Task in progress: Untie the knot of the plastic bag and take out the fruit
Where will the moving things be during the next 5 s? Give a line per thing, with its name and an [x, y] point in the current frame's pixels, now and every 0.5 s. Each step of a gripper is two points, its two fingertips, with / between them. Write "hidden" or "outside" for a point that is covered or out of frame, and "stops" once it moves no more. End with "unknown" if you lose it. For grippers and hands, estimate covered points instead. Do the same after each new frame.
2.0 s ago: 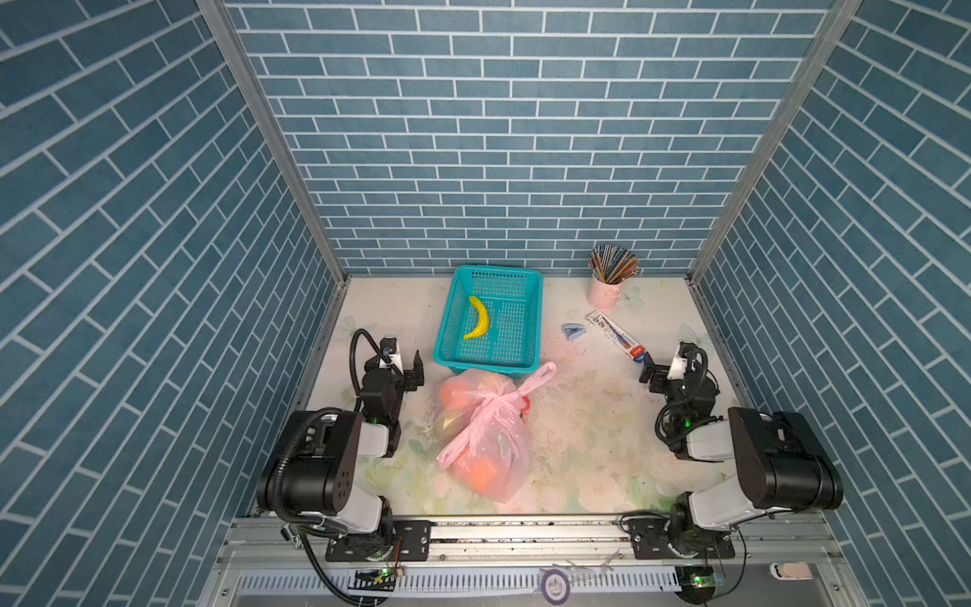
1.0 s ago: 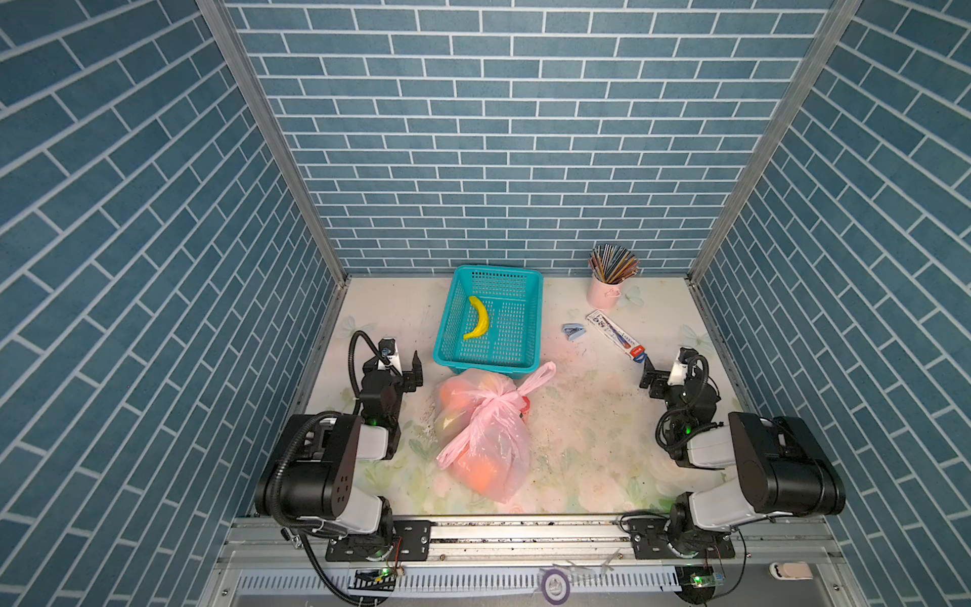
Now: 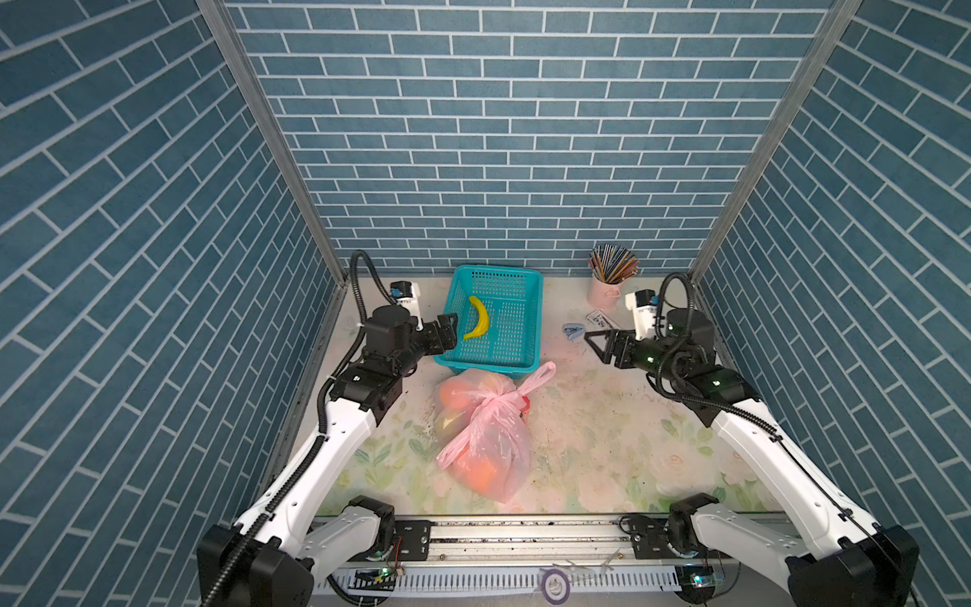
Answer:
robot's left gripper: [425, 321]/[457, 317] [475, 378]/[502, 380] [476, 394]/[493, 395] [485, 395]/[486, 395] [480, 388]/[481, 388] [465, 380]/[466, 380] [463, 368]/[478, 372] [472, 373]/[484, 400] [484, 374]/[489, 401] [489, 385]/[489, 387] [478, 367]/[478, 368]
robot's right gripper: [586, 336]/[605, 336] [520, 401]/[540, 396] [496, 425]/[510, 420] [507, 425]/[507, 424] [519, 419]/[520, 419] [544, 415]/[544, 415] [540, 403]/[554, 398] [513, 404]/[527, 390] [513, 412]/[520, 404] [516, 408]/[517, 407] [523, 409]/[524, 409]

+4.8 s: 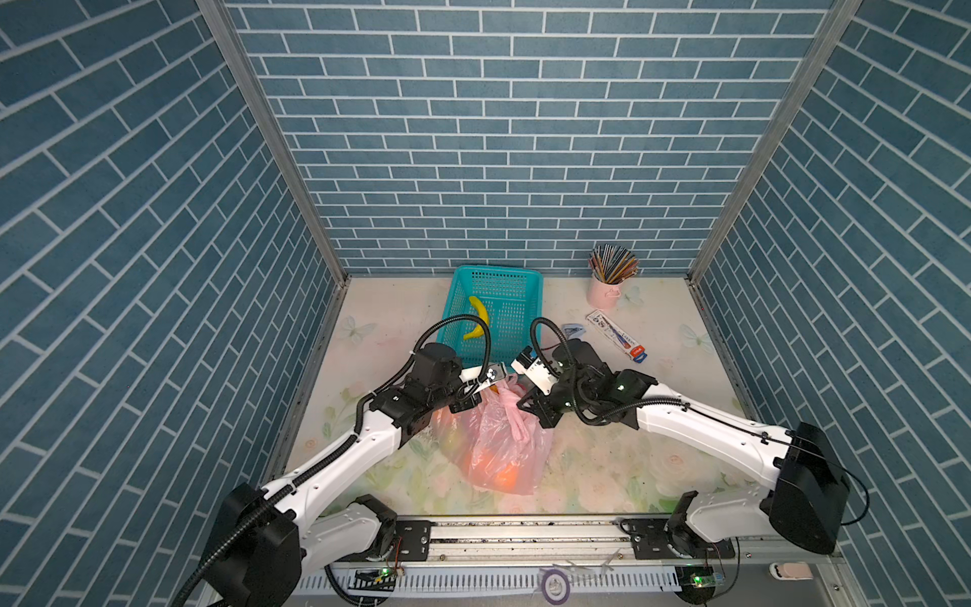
robot's left gripper: [483, 375]/[484, 376] [467, 356]/[467, 357] [464, 340]/[480, 359] [481, 336]/[504, 364] [491, 333]/[492, 334] [481, 318]/[482, 319] [461, 309]/[486, 317] [460, 342]/[485, 339] [491, 363]/[523, 364] [487, 374]/[507, 379] [470, 382]/[471, 382]
robot's right gripper: [518, 406]/[519, 405] [533, 420]/[535, 418] [531, 419]/[544, 404] [515, 380]/[535, 362] [513, 381]/[514, 380] [507, 438]/[508, 437] [502, 425]/[509, 411] [526, 360]/[544, 350] [526, 370]/[543, 367] [523, 380]/[529, 379] [533, 379]/[534, 379]

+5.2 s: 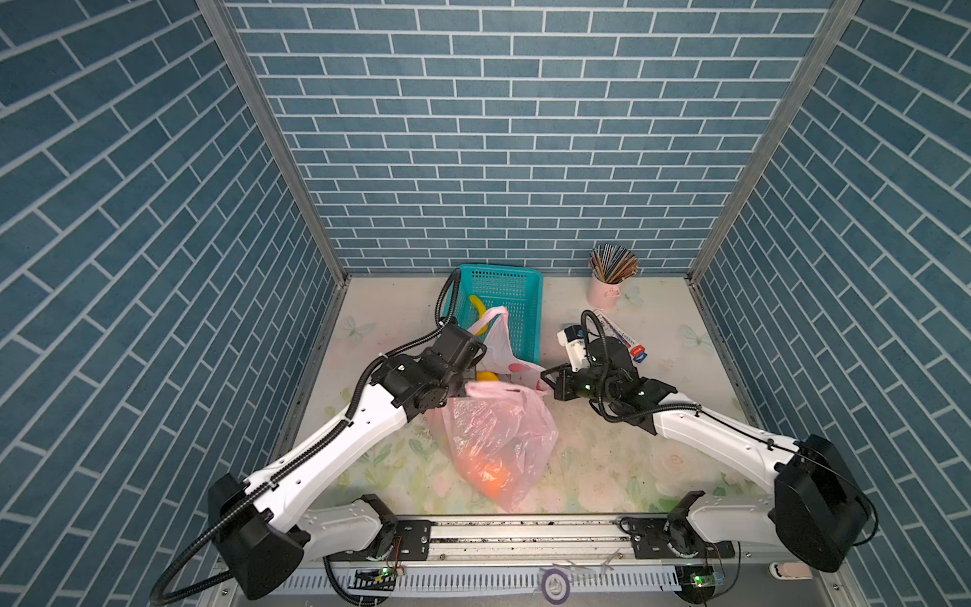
pink plastic bag: [496, 420] [510, 408] [521, 404] [530, 401] [535, 404] [540, 407] [542, 405] [542, 401] [537, 396] [533, 392] [530, 387]
robot's left gripper: [459, 375]/[460, 375] [442, 368]/[443, 368] [433, 377]/[434, 376] [452, 363]/[472, 364] [506, 326]/[523, 347] [567, 343]/[571, 373] [578, 341]/[579, 343] [574, 301]/[575, 301] [533, 276]/[534, 276] [531, 263]/[532, 263] [523, 264]/[537, 268]
robot's right gripper: [542, 375]/[543, 375] [578, 361]/[578, 361] [609, 354]/[610, 354] [595, 345]/[609, 347] [596, 348]/[609, 349] [606, 368]/[621, 367] [599, 378]/[613, 378] [583, 358]/[601, 354] [557, 374]/[557, 374] [531, 470]/[531, 469] [514, 504]/[519, 499]

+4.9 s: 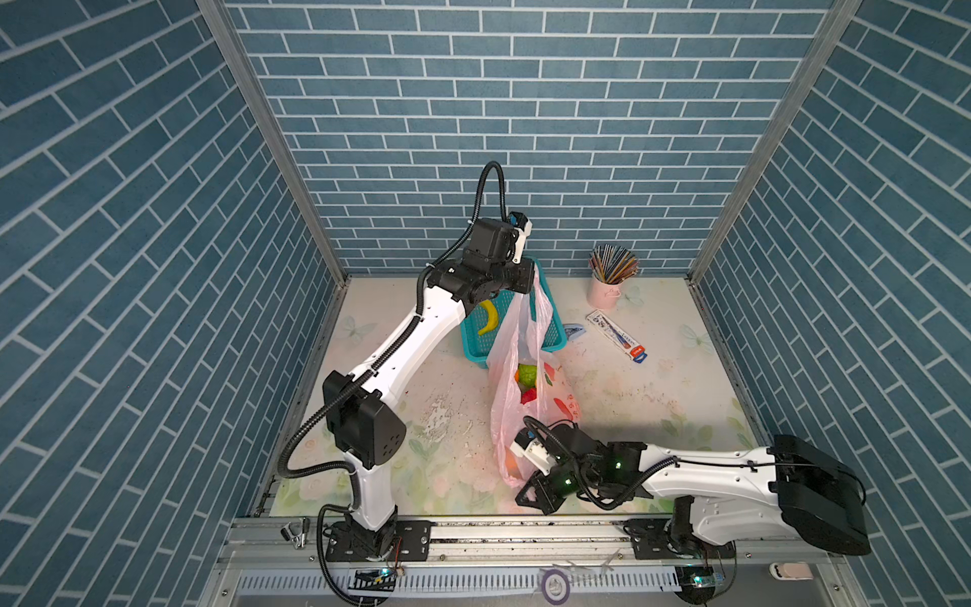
pink plastic bag: [529, 388] [534, 383] [537, 386] [537, 389] [537, 405] [529, 428] [529, 428] [529, 425] [529, 420] [529, 422] [524, 429]
robot's left gripper: [526, 266]/[535, 268] [506, 277]/[534, 283] [512, 306]/[544, 316] [502, 360]/[531, 372] [491, 405]/[513, 413] [474, 445]/[485, 448] [480, 410]/[510, 419] [485, 425]/[505, 431] [469, 448]/[480, 450] [470, 422]/[498, 430] [482, 396]/[511, 410]
robot's right gripper: [517, 504]/[518, 502] [513, 470]/[537, 447] [518, 424]/[544, 400] [547, 388]/[577, 380] [544, 418]/[566, 415] [547, 449]/[567, 445] [553, 418]/[577, 414] [524, 419]/[542, 415] [557, 373]/[580, 378] [546, 385]/[570, 387] [526, 419]/[547, 415]

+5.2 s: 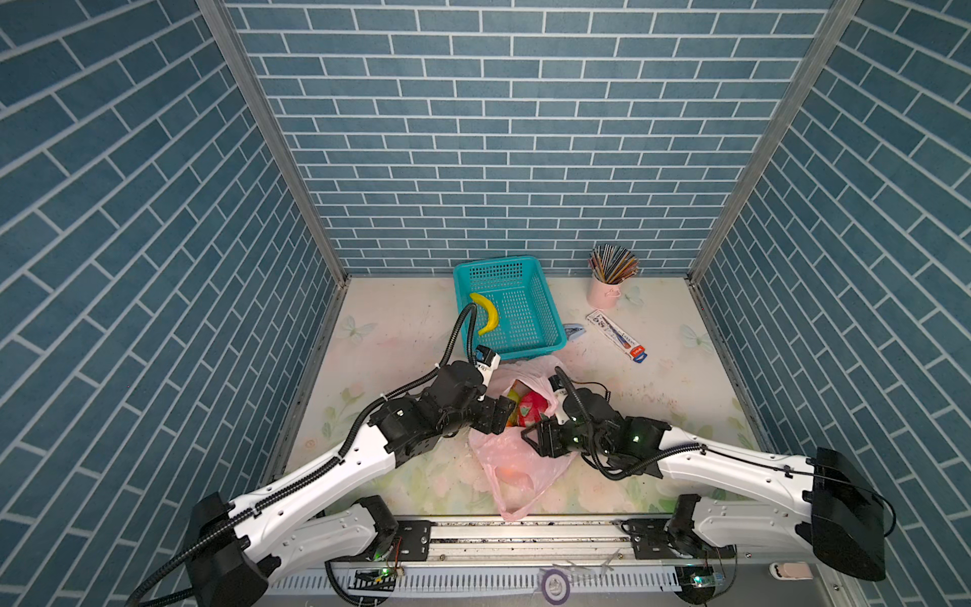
pink plastic bag: [522, 432] [521, 434] [524, 433] [525, 430] [526, 426] [526, 423] [524, 423] [523, 422] [523, 415] [525, 412] [527, 409]
red dragon fruit: [529, 410] [525, 414] [524, 412] [523, 410] [523, 409] [523, 407] [521, 403] [520, 399] [518, 398] [520, 389] [535, 363]
robot's left gripper: [485, 392]/[515, 405] [487, 390]/[517, 403] [487, 383]/[519, 396] [480, 382]/[512, 396] [478, 383]/[511, 399] [476, 382]/[509, 397] [477, 379]/[510, 392] [491, 341]/[524, 352] [503, 323]/[534, 333] [504, 318]/[533, 325] [499, 308]/[530, 317]
robot's right gripper: [522, 436]/[540, 430] [519, 470]/[534, 461] [512, 418]/[540, 413] [517, 406]/[551, 406] [514, 414]/[547, 414] [514, 414]/[544, 414] [512, 401]/[540, 398] [509, 405]/[534, 396] [506, 408]/[530, 397] [507, 406]/[531, 390] [520, 375]/[545, 361]

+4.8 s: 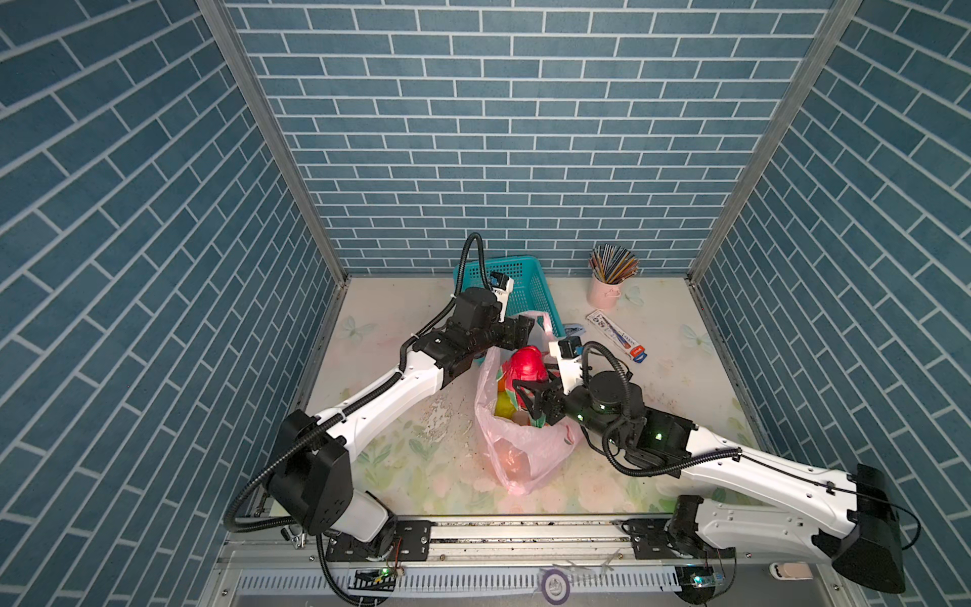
red dragon fruit: [526, 373] [547, 348] [550, 323] [548, 306] [539, 298] [522, 284] [507, 274] [503, 277] [499, 280] [504, 284] [515, 289]
robot's left gripper: [503, 314]/[533, 321] [492, 305]/[524, 318] [505, 310]/[532, 339] [528, 301]/[555, 330] [530, 300]/[554, 322] [526, 297]/[551, 318] [486, 268]/[514, 276] [465, 255]/[491, 252] [472, 274]/[498, 271] [493, 290]/[517, 290] [505, 300]/[528, 298]
robot's right gripper: [514, 382]/[539, 367] [538, 353]/[561, 343] [549, 315]/[566, 310] [543, 307]/[557, 301] [541, 303]/[553, 298] [540, 304]/[554, 298] [543, 307]/[558, 298] [536, 300]/[557, 295] [528, 304]/[552, 302] stops

